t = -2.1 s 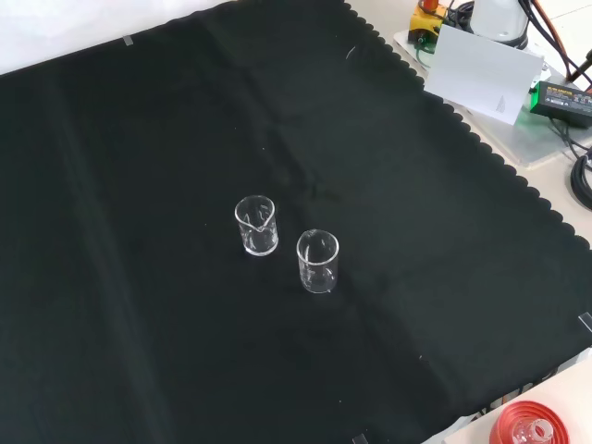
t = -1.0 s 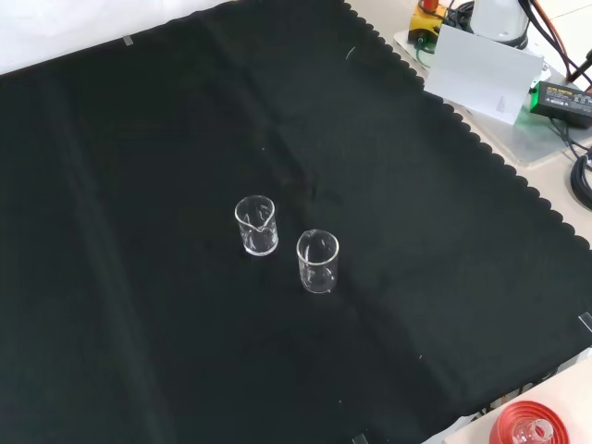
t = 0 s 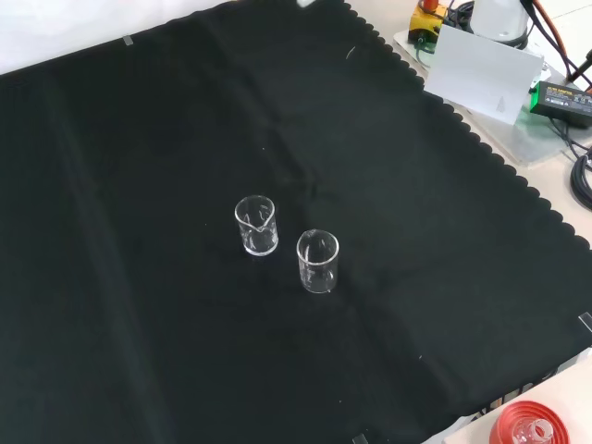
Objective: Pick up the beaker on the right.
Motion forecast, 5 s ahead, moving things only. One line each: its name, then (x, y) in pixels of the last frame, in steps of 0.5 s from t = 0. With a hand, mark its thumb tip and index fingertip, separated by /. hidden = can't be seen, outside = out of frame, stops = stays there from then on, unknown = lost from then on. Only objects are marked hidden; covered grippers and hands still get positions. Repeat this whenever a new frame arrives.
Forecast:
white and black robot hand: (302, 5)/(236, 0) (286, 44)/(226, 39) (270, 83)/(216, 77) (260, 102)/(203, 95) (255, 135)/(196, 132) (257, 152)/(195, 154) (263, 162)/(203, 167) (271, 174)/(210, 180) (273, 182)/(211, 189) (275, 191)/(212, 197) (278, 197)/(216, 203)

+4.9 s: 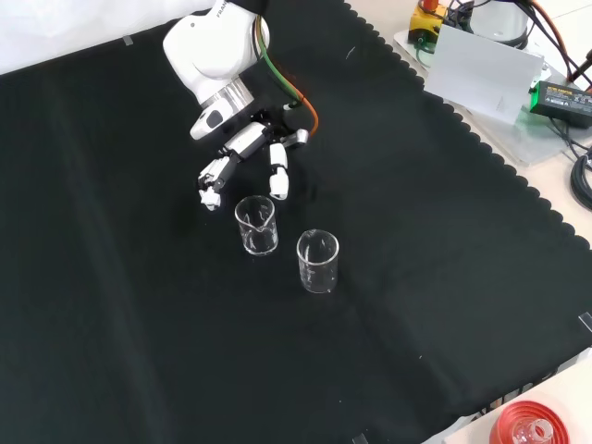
white and black robot hand: (278, 196)/(216, 203) (281, 200)/(219, 207) (284, 204)/(222, 212) (286, 208)/(224, 216) (287, 211)/(225, 220) (285, 215)/(224, 226) (287, 219)/(227, 231) (288, 220)/(229, 232) (287, 222)/(229, 234) stops

